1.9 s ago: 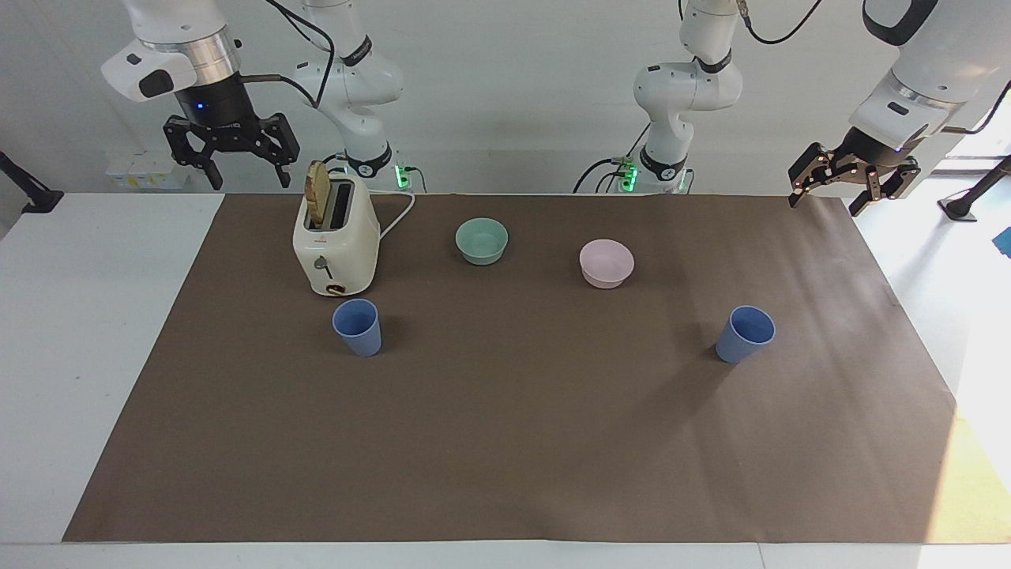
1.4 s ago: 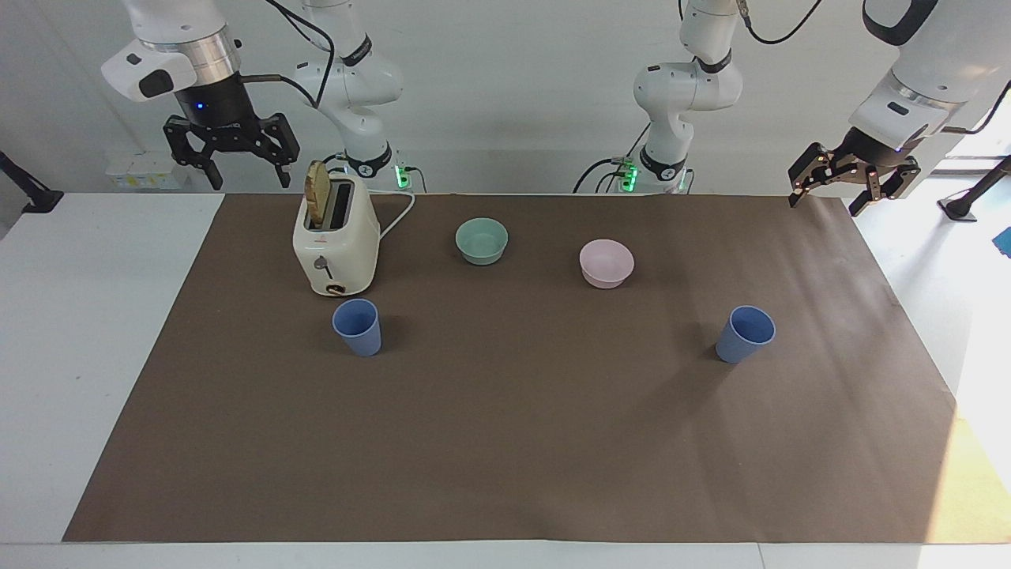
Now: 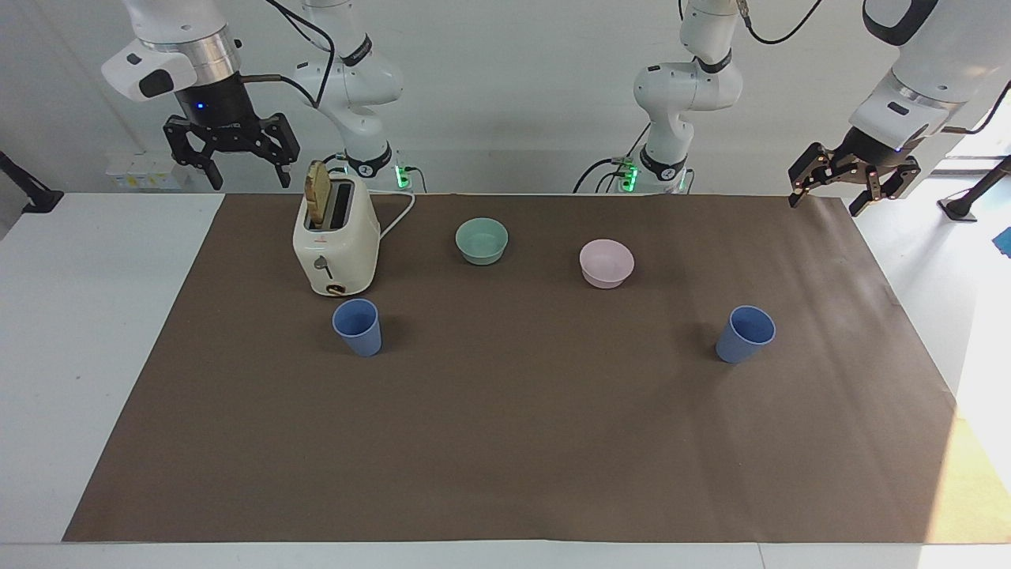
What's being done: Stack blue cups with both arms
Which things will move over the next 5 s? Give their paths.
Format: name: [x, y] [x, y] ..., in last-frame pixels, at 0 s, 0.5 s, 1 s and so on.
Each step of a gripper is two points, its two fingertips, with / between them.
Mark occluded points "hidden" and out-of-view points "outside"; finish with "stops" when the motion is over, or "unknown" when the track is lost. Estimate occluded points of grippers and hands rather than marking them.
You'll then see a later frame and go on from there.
blue cup: [746, 333] [746, 333] [746, 333] [746, 333] [746, 333] [746, 333] [746, 333] [741, 330] [698, 316] [625, 312] [581, 315]
robot's left gripper: [796, 203]/[853, 211] [801, 207]/[859, 214] [808, 235]/[866, 240] [816, 280]/[871, 285] [810, 320]/[862, 324] [776, 329]/[824, 334] [765, 334]/[786, 337] [776, 332]/[779, 332] [720, 313]/[723, 313] [633, 310]/[636, 310] [588, 310]/[591, 310]

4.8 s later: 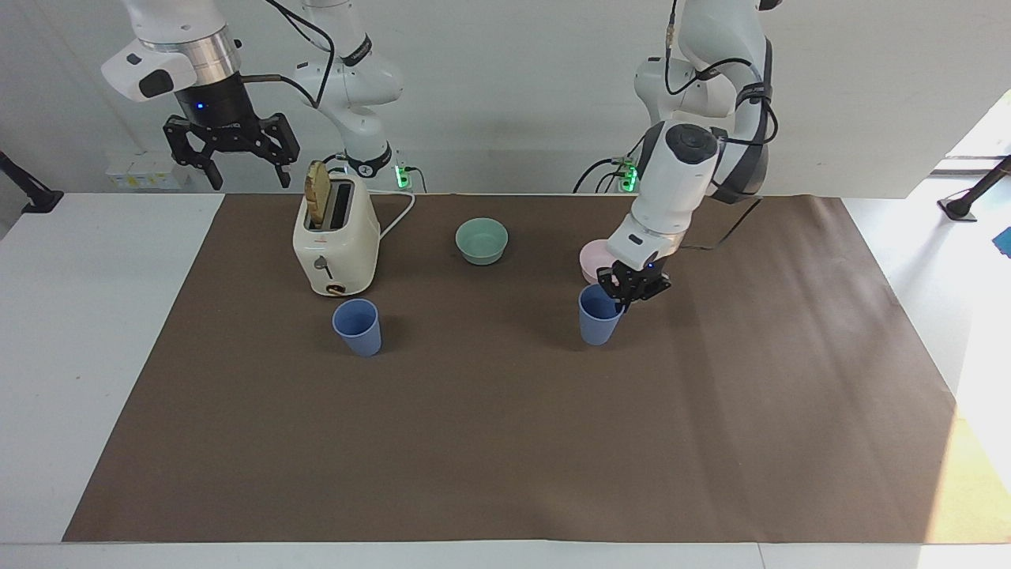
blue cup: [600, 313] [562, 318] stops
blue cup: [357, 326] [357, 326] [357, 326] [357, 326] [357, 326] [357, 326] [357, 326] [357, 326] [360, 326] [379, 299] [473, 259]
robot's left gripper: [601, 310]/[604, 310] [581, 313]/[583, 313] [575, 313]/[580, 314] [574, 311]/[611, 310] [640, 288]/[686, 289] [733, 262]/[786, 267] [788, 241]/[847, 247] [794, 238]/[852, 244] [790, 223]/[847, 230] stops
robot's right gripper: [221, 185]/[284, 184] [221, 185]/[284, 184] [220, 185]/[284, 184] [222, 185]/[285, 184] [233, 201]/[294, 199] [277, 260]/[332, 256] [300, 311]/[348, 307] [311, 320]/[350, 317] [335, 320]/[337, 320] [351, 292]/[354, 291] [443, 248]/[445, 248]

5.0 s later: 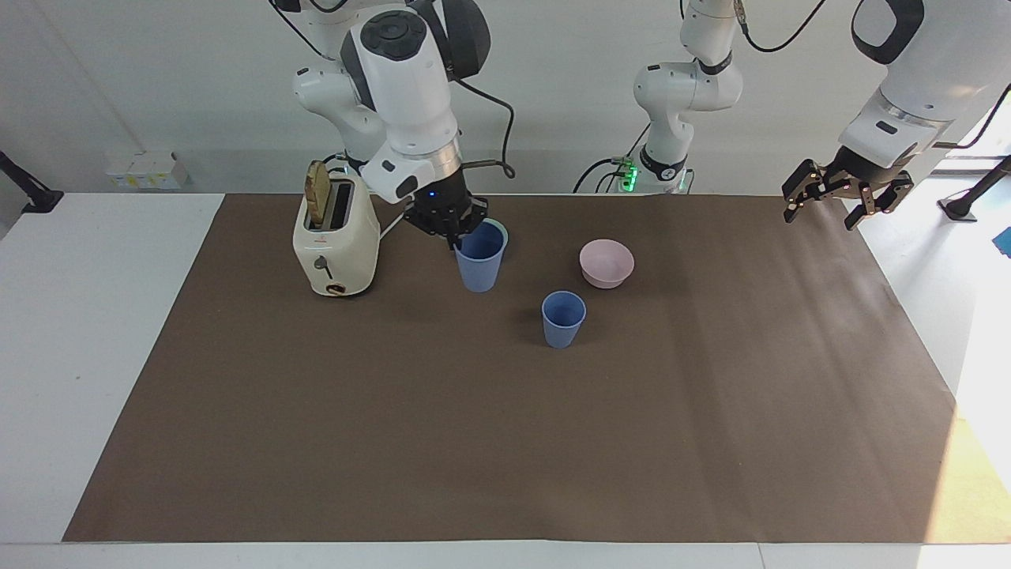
blue cup: [480, 256] [548, 270] [559, 281] [568, 292] [565, 308] stops
robot's right gripper: [450, 247]/[453, 246] [526, 259]/[529, 259] [537, 273]/[540, 273] [544, 281]/[547, 281] [530, 291]/[558, 291] [485, 281]/[535, 280] [390, 233]/[446, 233] [288, 210]/[348, 208] [243, 208]/[305, 205] stops

